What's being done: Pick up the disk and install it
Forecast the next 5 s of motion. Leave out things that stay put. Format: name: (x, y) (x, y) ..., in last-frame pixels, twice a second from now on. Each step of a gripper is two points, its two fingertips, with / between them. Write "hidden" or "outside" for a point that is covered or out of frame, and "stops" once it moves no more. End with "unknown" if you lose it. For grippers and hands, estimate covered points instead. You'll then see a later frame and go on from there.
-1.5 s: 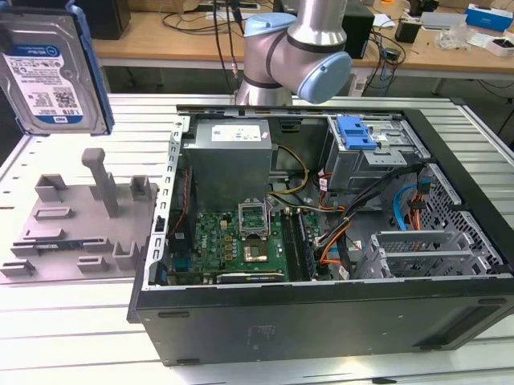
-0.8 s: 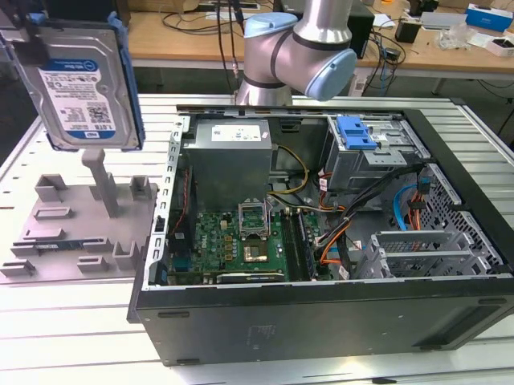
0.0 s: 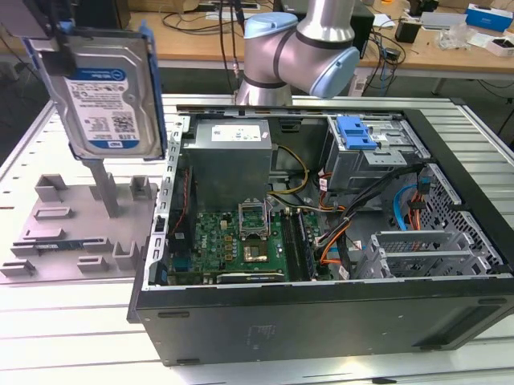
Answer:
hard disk in blue caddy: (101, 95) (124, 102) (148, 108) (174, 115) (209, 120) (240, 123) (273, 126) (302, 129) (321, 131) stops
gripper: (74, 60)/(66, 73) (93, 66)/(86, 79) (116, 72)/(110, 86) (149, 80)/(145, 95) (178, 84)/(176, 99) (210, 87)/(210, 102) (238, 89)/(240, 105) (275, 93)/(279, 109) (290, 94)/(296, 110) stops

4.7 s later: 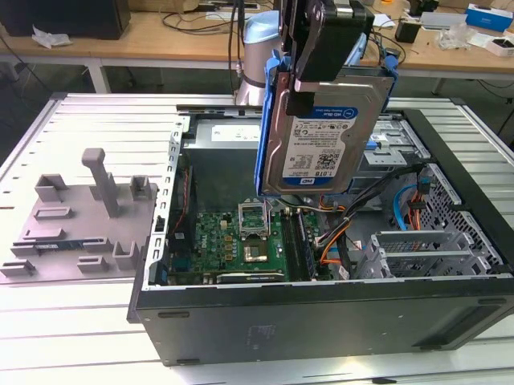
hard disk in blue caddy: (321, 131) (322, 132) (323, 132) (324, 133) (324, 134) (326, 136) (330, 140) (338, 143) (352, 146) (364, 150) (379, 154)
gripper: (290, 94)/(296, 110) (290, 94)/(296, 110) (290, 94)/(296, 110) (293, 95)/(298, 112) (293, 97)/(297, 114) (294, 98)/(298, 115) (297, 103)/(301, 120) (304, 107)/(308, 124) (321, 111)/(327, 128) (332, 114)/(338, 132) (350, 119)/(357, 137)

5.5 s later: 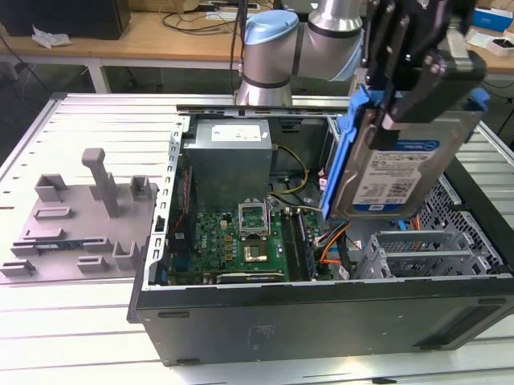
hard disk in blue caddy: (399, 159) (420, 163) (435, 167) (442, 168) (449, 170) (457, 171) (461, 173) (461, 175) (460, 179) (460, 182) (458, 184)
gripper: (367, 124)/(376, 143) (389, 129)/(399, 148) (417, 132)/(429, 152) (437, 134)/(450, 153) (440, 138)/(454, 157) (441, 139)/(454, 158) (441, 140)/(454, 159) (440, 142)/(453, 161) (440, 147)/(453, 166) (439, 149)/(452, 169) (439, 152)/(452, 172)

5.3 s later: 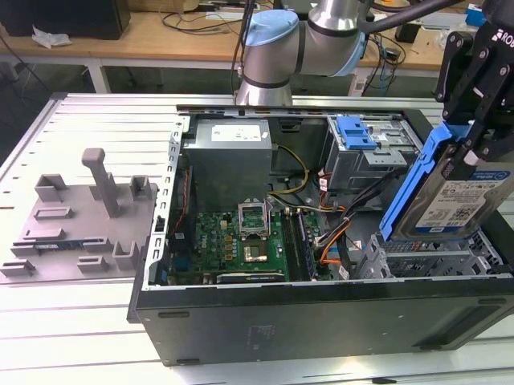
hard disk in blue caddy: (458, 185) (456, 188) (455, 191) (453, 194) (450, 198) (447, 204) (444, 209) (439, 217) (417, 249) (408, 262) (408, 262)
gripper: (439, 154)/(452, 174) (438, 157)/(451, 177) (437, 160)/(450, 180) (435, 163)/(448, 183) (432, 169)/(444, 189) (428, 176)/(440, 196) (426, 183)/(437, 202) (422, 191)/(433, 211) (416, 197)/(431, 227) stops

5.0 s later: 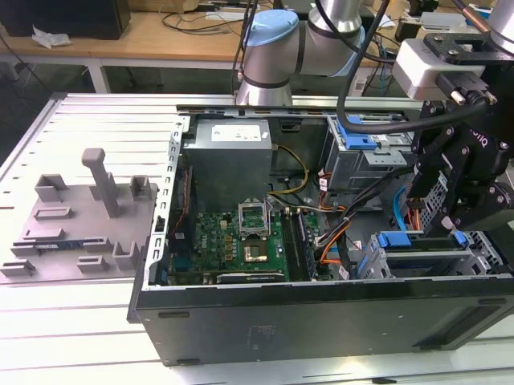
gripper: (415, 195)/(432, 230) (415, 195)/(432, 230) (415, 195)/(432, 230) (405, 179)/(421, 208) (398, 168)/(414, 194) (397, 165)/(414, 188) (403, 174)/(425, 192) (403, 174)/(425, 189) (401, 175)/(420, 190) (397, 175)/(414, 190) (393, 166)/(409, 177)

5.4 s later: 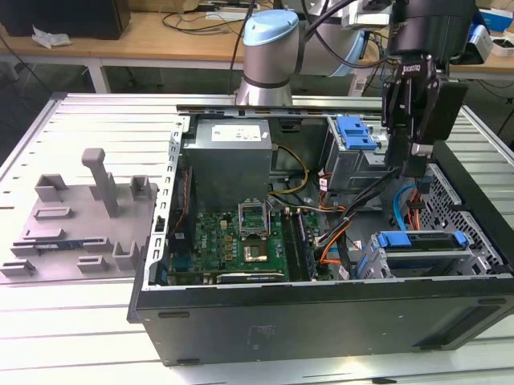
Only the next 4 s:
gripper: (394, 165)/(411, 174) (400, 163)/(417, 172) (413, 160)/(431, 168) (422, 158)/(441, 165) (427, 160)/(437, 164) (423, 162)/(431, 166) (423, 166)/(431, 169) (422, 171)/(430, 174) (421, 175)/(429, 178)

